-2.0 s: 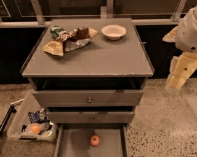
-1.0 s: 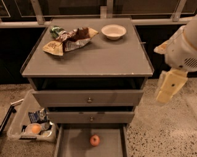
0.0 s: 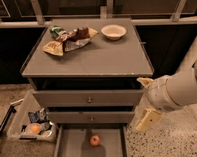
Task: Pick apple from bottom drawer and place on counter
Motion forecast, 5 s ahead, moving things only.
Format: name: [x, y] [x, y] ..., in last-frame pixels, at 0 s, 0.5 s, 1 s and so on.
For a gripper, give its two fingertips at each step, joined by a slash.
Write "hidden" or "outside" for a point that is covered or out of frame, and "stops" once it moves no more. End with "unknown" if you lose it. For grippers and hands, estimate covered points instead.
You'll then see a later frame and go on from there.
robot gripper: [137, 79]/[136, 132] [138, 87]/[137, 132] [136, 93]/[134, 135] [131, 98]/[129, 140] [128, 104]/[123, 144] [127, 110]/[121, 146] [125, 115]/[119, 149] [122, 117]/[116, 150] [119, 119]/[114, 152] [115, 121]/[111, 153] [112, 124]/[108, 155]

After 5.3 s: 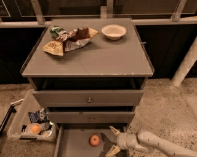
robot gripper: [110, 126]/[106, 156] [107, 127]/[103, 156] [104, 128]/[99, 156] [101, 128]/[96, 155] [101, 128]/[94, 154] [100, 128]/[93, 154] [99, 129]/[92, 154] [97, 133]/[92, 149] [96, 134]/[92, 147] stops

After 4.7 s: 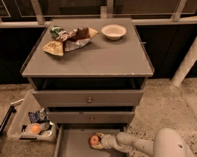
red apple: [95, 140] [97, 140] [100, 140] [105, 137] [109, 133] [113, 129] [115, 128] [120, 125] [126, 122] [131, 120] [130, 116]
robot gripper: [95, 134]/[92, 146] [97, 134]/[94, 146] [101, 133]/[97, 146] [105, 130]/[103, 144] [109, 126]/[106, 140] [113, 122]/[109, 137] [115, 120]/[113, 136] [120, 115]/[118, 134] [125, 112]/[124, 133] [129, 108]/[127, 132] [129, 104]/[128, 129]

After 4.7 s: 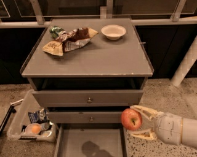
red apple: [131, 119] [130, 114] [127, 100] [115, 78] [110, 68] [110, 62] [112, 53] [114, 48] [115, 44] [115, 43] [115, 45]
robot gripper: [130, 107]/[128, 132] [128, 102]/[127, 127] [124, 87]/[125, 113] [112, 66]/[114, 90] [107, 56]/[109, 80] [108, 50]/[107, 74] [113, 41]/[107, 64] [117, 36]/[108, 58] [118, 33]/[108, 53] [119, 33]/[108, 51] [118, 35]/[108, 53]

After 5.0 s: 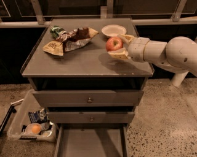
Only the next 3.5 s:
red apple: [115, 45] [116, 45] [116, 47] [115, 48] [115, 50] [115, 49] [115, 51] [114, 53]
robot gripper: [118, 35]/[108, 53] [118, 36]/[110, 53] [117, 38]/[110, 54] [116, 40]/[110, 56] [115, 42]/[110, 57] [115, 41]/[111, 57] [115, 43]/[110, 60] [116, 44]/[111, 65]

